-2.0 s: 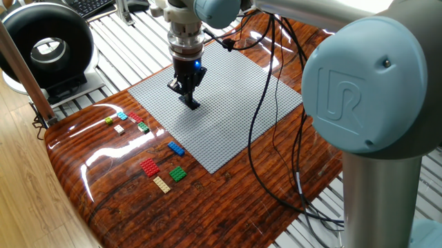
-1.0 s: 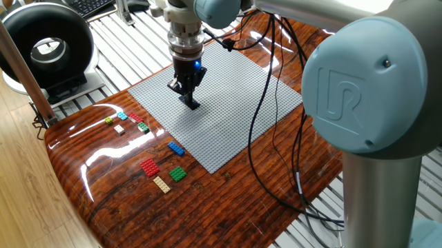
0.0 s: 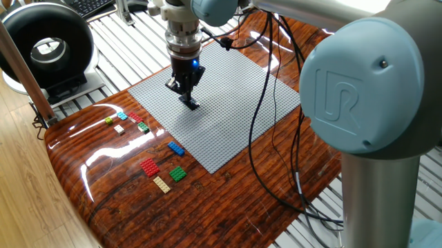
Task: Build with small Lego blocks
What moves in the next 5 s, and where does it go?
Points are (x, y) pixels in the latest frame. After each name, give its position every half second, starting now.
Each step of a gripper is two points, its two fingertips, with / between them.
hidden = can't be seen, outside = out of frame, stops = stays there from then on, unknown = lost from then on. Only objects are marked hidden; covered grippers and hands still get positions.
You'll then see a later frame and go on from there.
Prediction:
gripper: (186, 100)/(186, 100) (188, 98)/(189, 98) (188, 98)/(188, 98) (190, 100)/(190, 100) (190, 99)/(190, 99) (188, 98)/(189, 98) (188, 102)/(188, 102) (189, 101)/(190, 101) (191, 97)/(191, 97) (194, 96)/(195, 96) (198, 93)/(198, 93)

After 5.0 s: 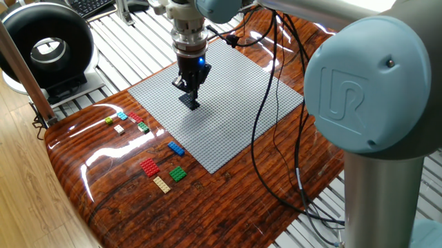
gripper: (198, 93)/(198, 93) (195, 94)/(196, 94) (184, 101)/(184, 101) (181, 106)/(185, 103) (171, 115)/(175, 112) (165, 120)/(173, 114) (162, 126)/(172, 118) (162, 128)/(173, 120) (164, 133)/(177, 124) (170, 135)/(182, 125) (168, 140)/(182, 131)

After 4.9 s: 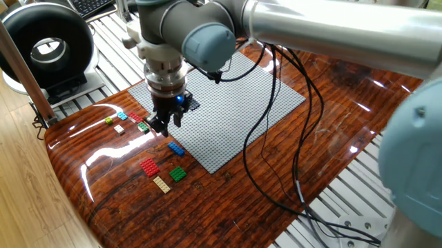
blue Lego brick: (176, 148) (176, 148) (176, 148) (176, 148) (176, 148) (176, 148) (175, 146) (171, 132) (174, 120) (175, 118) (181, 103)
gripper: (171, 135)/(183, 126) (167, 141)/(181, 132) (168, 143)/(181, 134) (168, 147)/(181, 138) (168, 150)/(181, 141) (174, 147)/(174, 146) (171, 140)/(171, 140) (166, 133)/(166, 133) (168, 128)/(168, 127) (170, 121)/(170, 121) (176, 110)/(176, 110)

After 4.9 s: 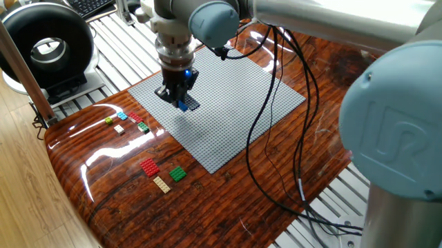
blue Lego brick: (180, 104) (182, 100) (182, 99) (182, 99) (184, 97) stops
gripper: (178, 104)/(178, 104) (180, 97)/(180, 97) (182, 92)/(182, 92) (185, 88)/(185, 88) (187, 87)/(187, 87) (182, 93)/(182, 93) (181, 93)/(181, 93) (182, 95)/(182, 95) stops

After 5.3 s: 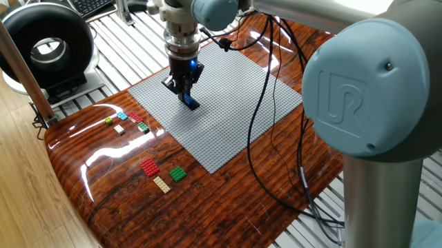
gripper: (184, 96)/(184, 96) (183, 97)/(184, 96) (182, 96)/(184, 95) (182, 97)/(184, 96) (182, 97)/(184, 96) (182, 98)/(184, 97) (181, 99)/(186, 96) (177, 100)/(189, 93) stops

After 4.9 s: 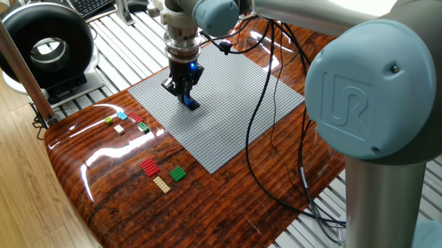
gripper: (176, 100)/(190, 92) (176, 100)/(190, 91) (182, 95)/(183, 95) (186, 94)/(186, 94) (186, 94)/(186, 94) (187, 93)/(187, 93) (184, 93)/(184, 93) (179, 94)/(179, 93) (178, 95)/(178, 95) (180, 96)/(181, 96) (182, 96)/(182, 95)

